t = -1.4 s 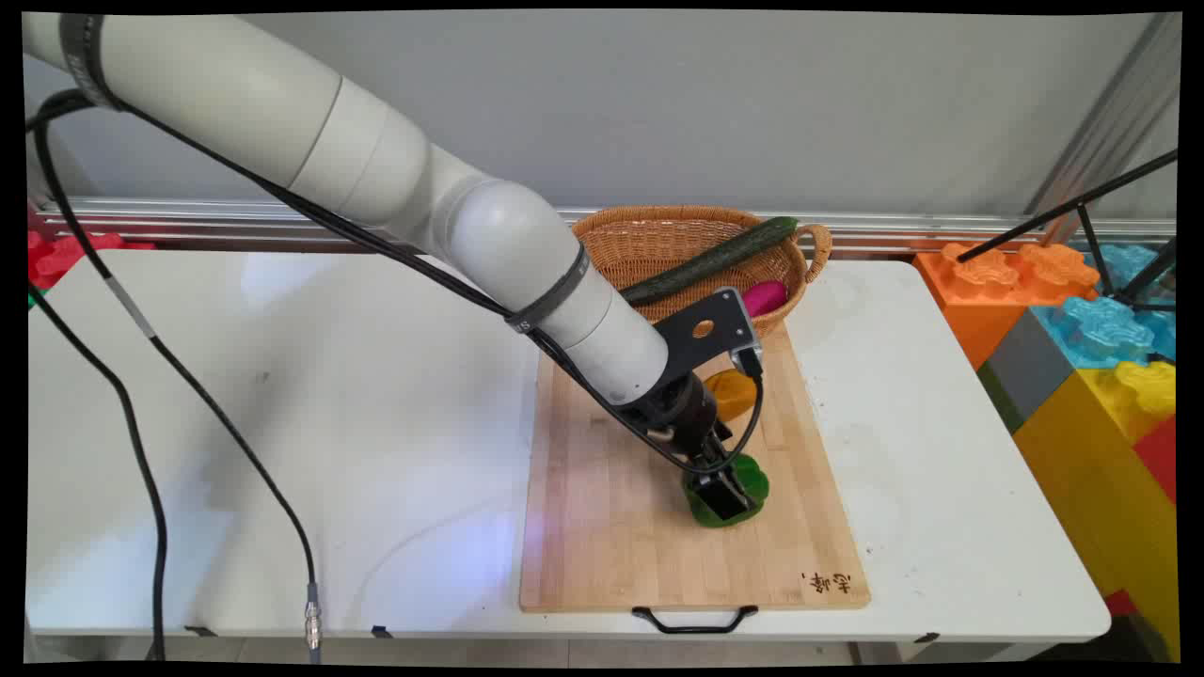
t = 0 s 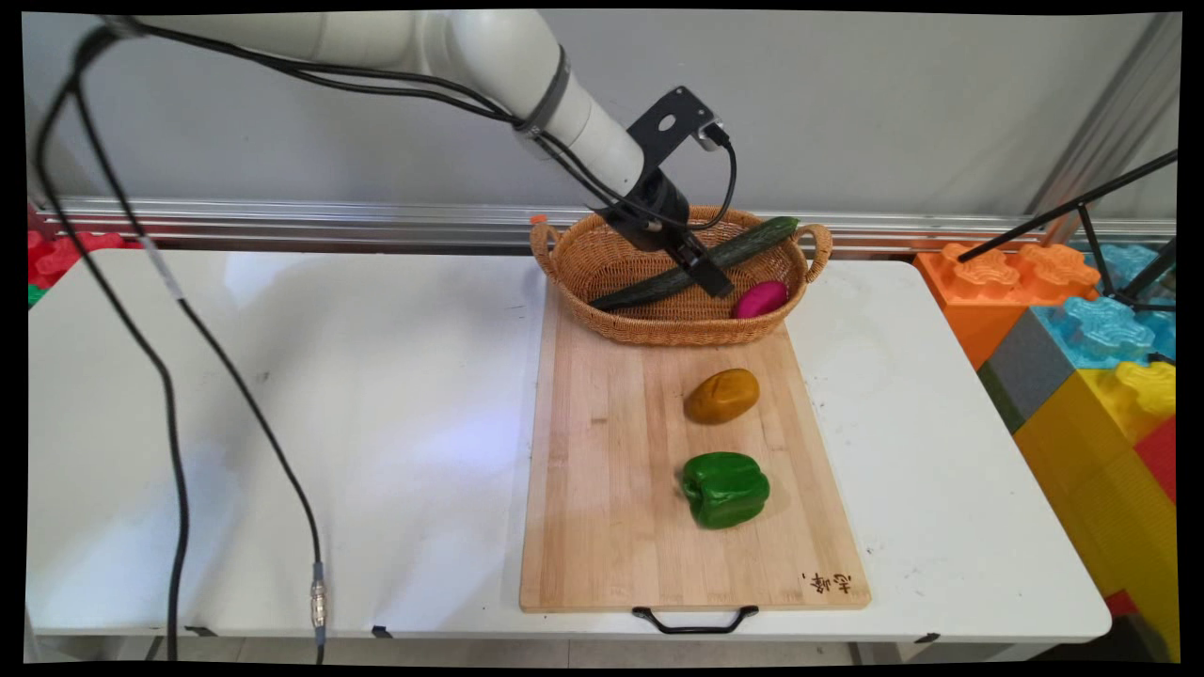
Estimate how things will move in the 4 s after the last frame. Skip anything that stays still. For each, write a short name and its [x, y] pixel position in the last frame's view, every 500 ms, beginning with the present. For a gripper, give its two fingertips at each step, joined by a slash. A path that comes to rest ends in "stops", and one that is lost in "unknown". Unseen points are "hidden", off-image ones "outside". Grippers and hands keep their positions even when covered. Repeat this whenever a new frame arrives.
dark green cucumber: [696, 267] [696, 267] [696, 267] [696, 266] [698, 255] [705, 203] [717, 244] [696, 315] [669, 391]
black robot gripper: [724, 292]/[702, 256] [724, 289]/[702, 255] [724, 287]/[703, 254] [722, 286]/[704, 257] [716, 264]/[704, 244] [725, 212]/[714, 190] [736, 258]/[726, 232] [712, 333]/[705, 306] [683, 411]/[679, 383]

